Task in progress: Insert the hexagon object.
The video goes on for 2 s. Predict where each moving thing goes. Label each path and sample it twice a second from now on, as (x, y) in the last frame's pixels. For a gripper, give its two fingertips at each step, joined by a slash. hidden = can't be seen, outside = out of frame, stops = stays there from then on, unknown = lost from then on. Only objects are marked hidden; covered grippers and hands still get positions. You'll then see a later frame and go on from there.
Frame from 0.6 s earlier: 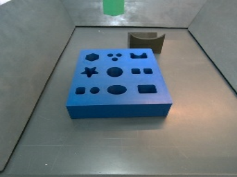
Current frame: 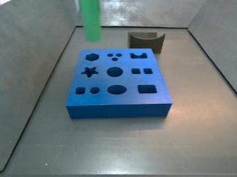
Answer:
green hexagonal peg: (91, 18) (81, 34) (89, 41) (90, 47) (91, 54)
robot gripper: (79, 13)/(100, 12) (71, 33)/(90, 31) (79, 39)/(97, 37) (80, 46)/(97, 44) (81, 52)/(98, 51)

